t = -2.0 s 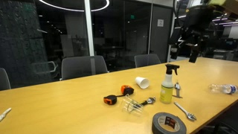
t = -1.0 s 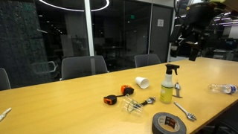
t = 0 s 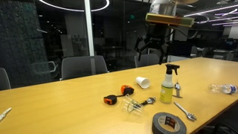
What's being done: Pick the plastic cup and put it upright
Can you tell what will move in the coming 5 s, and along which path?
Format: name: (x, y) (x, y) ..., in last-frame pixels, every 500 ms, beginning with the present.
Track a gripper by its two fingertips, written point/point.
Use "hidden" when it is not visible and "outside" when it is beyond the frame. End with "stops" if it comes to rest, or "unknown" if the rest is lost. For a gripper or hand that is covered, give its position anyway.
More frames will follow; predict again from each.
clear plastic cup: (132, 106) (132, 106) (132, 106) (132, 106) (132, 106) (133, 106) (133, 104) (132, 96) (139, 91) (149, 88) (157, 86)
gripper: (160, 64)/(140, 61) (145, 82)/(127, 81) (141, 89)/(126, 87) (142, 93)/(127, 90) (140, 101)/(125, 98) (138, 105)/(125, 103) (133, 106)/(128, 105) (135, 99)/(134, 98) (145, 91)/(144, 91) (155, 91)/(154, 90) (161, 89)/(160, 88)

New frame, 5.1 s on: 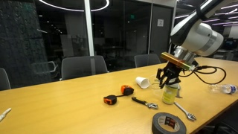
clear plastic cup: (157, 86) (154, 84) (147, 83) (138, 83) (132, 91) (129, 105) (129, 108) (129, 110) stops
gripper: (161, 89)/(160, 88) (160, 87)/(158, 86) (151, 87)/(150, 86) (143, 86)/(142, 85) (137, 95)/(135, 94) (136, 109)/(134, 108) (136, 111)/(134, 110) (140, 115)/(131, 108) (145, 117)/(129, 105) stops

